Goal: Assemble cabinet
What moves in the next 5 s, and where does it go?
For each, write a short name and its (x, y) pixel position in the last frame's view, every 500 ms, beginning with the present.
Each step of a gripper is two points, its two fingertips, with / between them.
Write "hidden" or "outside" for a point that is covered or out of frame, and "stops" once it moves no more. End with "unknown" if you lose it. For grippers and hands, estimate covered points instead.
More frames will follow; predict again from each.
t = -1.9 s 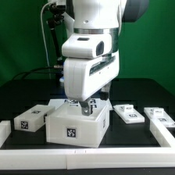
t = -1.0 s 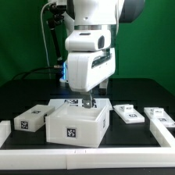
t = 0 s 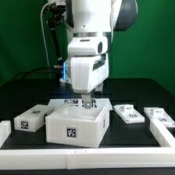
white cabinet body: (79, 124) (79, 124) (79, 124) (79, 124) (80, 124) (83, 126) (95, 129) (110, 131) (126, 133) (133, 134) (134, 134)
gripper: (89, 107)/(97, 99) (92, 114)/(99, 105) (93, 119)/(99, 110) (96, 115)/(97, 114) (96, 114)/(96, 114) (95, 115)/(95, 115) (97, 117)/(97, 117) (107, 118)/(107, 118) (127, 121)/(127, 120) (138, 122)/(138, 122) (138, 123)/(137, 121)

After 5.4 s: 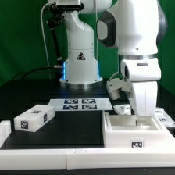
white cabinet door with handle: (160, 117) (160, 117) (160, 117) (160, 117) (160, 117) (160, 117) (160, 117) (158, 116) (150, 111) (142, 106) (137, 105)
gripper: (140, 127)/(135, 117) (139, 119)/(134, 108) (146, 102)/(142, 94) (161, 105)/(156, 97) (160, 113)/(155, 104) (159, 118)/(154, 108) (157, 116)/(155, 112) (156, 114)/(156, 113) (148, 105)/(148, 104) (136, 101)/(136, 100) (134, 101)/(133, 100)

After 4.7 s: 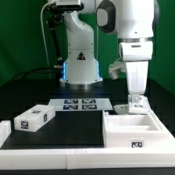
white cabinet door with handle: (139, 104) (135, 105) (135, 105) (137, 105) (137, 105) (136, 104) (136, 104) (136, 105) stops
gripper: (136, 101)/(136, 100) (132, 102)/(132, 101) (132, 102)/(132, 101) (134, 102)/(134, 101) stops

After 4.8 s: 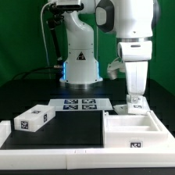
white cabinet body: (134, 134) (133, 134) (133, 135) (133, 134) (133, 134) (132, 134) (131, 133) (131, 133) stops
white cabinet door with handle: (138, 105) (137, 105) (136, 106) (138, 107) (139, 109) (139, 112) (139, 115) (140, 118) (141, 121) stops
gripper: (135, 101)/(134, 101) (134, 101)/(134, 101) (133, 102)/(133, 101) (134, 103)/(134, 103) (136, 105)/(135, 104) (136, 111)/(136, 110) (136, 112)/(136, 111) (136, 114)/(136, 113) (137, 119)/(137, 117) (137, 120)/(137, 119) (137, 122)/(136, 117)

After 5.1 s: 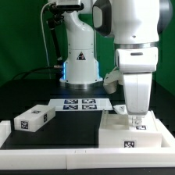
white cabinet door with handle: (129, 114) (129, 114) (129, 114) (129, 114) (129, 114) (129, 114) (129, 114) (129, 114) (129, 114) (129, 113) (123, 103)
gripper: (137, 124)/(136, 115) (131, 108)/(130, 97) (128, 95)/(125, 87) (127, 95)/(124, 87) (134, 98)/(122, 90) (132, 99)/(121, 91) (132, 104)/(121, 95) (133, 114)/(123, 104) (129, 113)/(124, 108) (127, 110)/(126, 109) (122, 101)/(122, 100)

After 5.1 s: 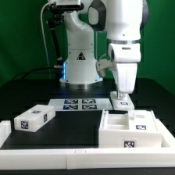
white cabinet door with handle: (122, 101) (117, 97) (113, 98) (113, 99) (114, 101) (117, 101) (117, 102) (117, 104) (118, 104) stops
gripper: (121, 98)/(120, 97) (115, 93)/(115, 92) (111, 94)/(112, 93) (116, 94)/(116, 94) (113, 96)/(113, 95) (115, 97)/(116, 96) (116, 98)/(116, 97) (116, 100)/(116, 99) stops

